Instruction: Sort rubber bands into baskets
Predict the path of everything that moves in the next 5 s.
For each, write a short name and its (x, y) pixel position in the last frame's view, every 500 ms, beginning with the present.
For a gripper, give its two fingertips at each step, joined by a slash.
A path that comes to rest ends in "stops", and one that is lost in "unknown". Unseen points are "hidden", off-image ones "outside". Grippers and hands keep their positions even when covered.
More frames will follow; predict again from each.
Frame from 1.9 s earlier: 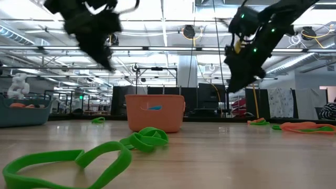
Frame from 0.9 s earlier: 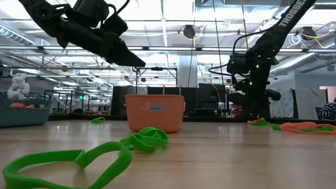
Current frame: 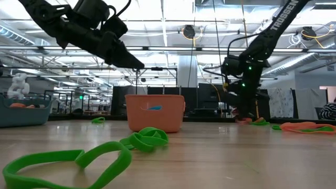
orange rubber band: (244, 121) (208, 105) (183, 80) (176, 65) (176, 63) (174, 61) (169, 63) (159, 67) (142, 71) (58, 82) (16, 93)
robot's left gripper: (144, 67)/(144, 66) (143, 65)/(142, 64) (145, 69)/(143, 69) (158, 62)/(156, 64) (160, 64)/(158, 66) (159, 61)/(156, 63) (159, 62)/(156, 64) (159, 64)/(159, 64) (138, 68)/(138, 68) (52, 72)/(52, 72) (17, 86)/(17, 86)
robot's right gripper: (241, 121)/(241, 121) (206, 104)/(206, 104) (177, 71)/(177, 71) (174, 58)/(174, 58) (173, 58)/(173, 58) (170, 56)/(170, 56) (170, 57)/(170, 57) (170, 56)/(170, 58) (184, 73)/(183, 79) (186, 78)/(185, 83) (187, 78)/(185, 82)

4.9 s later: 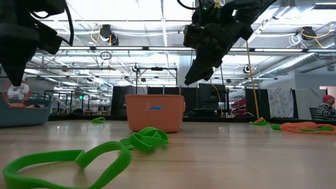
orange rubber band: (299, 126) (299, 126) (299, 126) (299, 126) (299, 126) (299, 126) (298, 126) (295, 126) (294, 126) (293, 125) (290, 125)
robot's left gripper: (16, 85)/(16, 85) (19, 86)/(19, 86) (14, 92)/(14, 92) (99, 75)/(99, 75) (127, 53)/(127, 53) stops
robot's right gripper: (187, 78)/(186, 83) (187, 78)/(185, 82) (189, 80)/(188, 85) (191, 81)/(190, 86) (221, 76)/(220, 80) (281, 92)/(278, 96) (304, 120)/(296, 121) (306, 126)/(297, 127) (302, 121)/(293, 122) (294, 122)/(285, 122) (286, 124)/(279, 123)

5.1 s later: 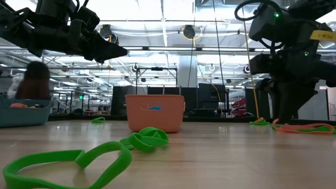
orange rubber band: (289, 124) (249, 107) (215, 52) (200, 20) (200, 21) (201, 24) (192, 30) (135, 46) (47, 68) (23, 94) (22, 101)
robot's left gripper: (127, 52)/(126, 51) (128, 50)/(127, 49) (142, 40)/(139, 37) (194, 34)/(193, 28) (206, 28)/(205, 19) (208, 25)/(208, 21) (206, 32)/(206, 31) (137, 49)/(137, 49) (43, 75)/(43, 75) (17, 97)/(17, 97) (15, 100)/(15, 101)
robot's right gripper: (282, 123)/(278, 122) (257, 101)/(257, 101) (205, 38)/(205, 38) (195, 3)/(195, 3) (193, 7)/(193, 7) (195, 9)/(195, 9) (200, 13)/(197, 17) (217, 31)/(212, 36) (218, 32)/(212, 36) (218, 32)/(213, 36) (223, 34)/(217, 39)

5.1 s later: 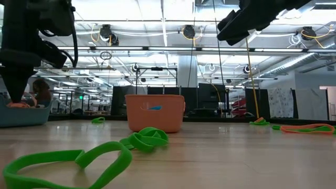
orange rubber band: (307, 129) (307, 129) (307, 129) (307, 129) (307, 129) (306, 128) (289, 125) (235, 58) (205, 35) (183, 24) (178, 23)
robot's left gripper: (15, 101)/(15, 102) (18, 89)/(18, 90) (86, 78)/(84, 77) (132, 50)/(131, 50) (135, 41)/(133, 38) (136, 43)/(132, 39) (133, 50)/(128, 45) (132, 23)/(124, 15) (150, 18)/(144, 9) (178, 35)/(174, 27) (187, 34)/(184, 25)
robot's right gripper: (225, 33)/(219, 38) (226, 33)/(219, 38) (232, 41)/(227, 47) (273, 91)/(268, 93) (284, 117)/(279, 118) (291, 134)/(286, 134) (268, 123)/(268, 123) (218, 53)/(218, 53) (186, 1)/(186, 1) (171, 5)/(171, 5) (171, 6)/(171, 6)

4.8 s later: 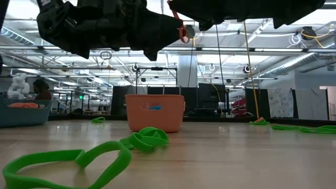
orange rubber band: (178, 22) (178, 24) (180, 34) (98, 56) (40, 80) (20, 92) (21, 98) (25, 104) stops
robot's left gripper: (185, 32)/(181, 22) (186, 31)/(185, 30) (184, 34)/(184, 34) (127, 44)/(127, 44) (21, 84)/(21, 84) (22, 89)/(22, 89) (19, 91)/(22, 90) (18, 89)/(22, 87) (94, 70)/(96, 68) (137, 101)/(140, 101) (151, 118)/(154, 118)
robot's right gripper: (171, 6)/(171, 6) (171, 8)/(171, 8) (175, 14)/(174, 18) (200, 19)/(194, 28) (213, 32)/(204, 43) (212, 31)/(203, 42) (213, 33)/(204, 44) (214, 33)/(205, 43) (214, 34)/(205, 44) (222, 60)/(215, 65) (227, 71)/(219, 74)

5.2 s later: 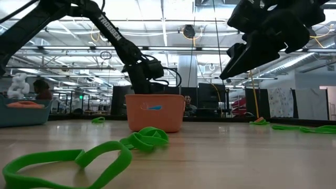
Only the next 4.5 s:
orange rubber band: hidden hidden hidden (119, 81) (69, 73) (12, 80) hidden hidden hidden hidden
robot's left gripper: (150, 123)/(153, 123) (150, 124)/(150, 124) (148, 101)/(148, 101) (120, 71)/(120, 71) (70, 66)/(70, 66) outside outside outside (35, 82)/(35, 83) (110, 81)/(110, 81)
robot's right gripper: (229, 76)/(221, 78) (225, 70)/(217, 73) (225, 70)/(217, 74) (225, 70)/(217, 74) (224, 69)/(217, 73) (223, 68)/(216, 72) (221, 65)/(215, 70) (220, 63)/(214, 69) (221, 61)/(219, 64) (235, 86)/(240, 87)

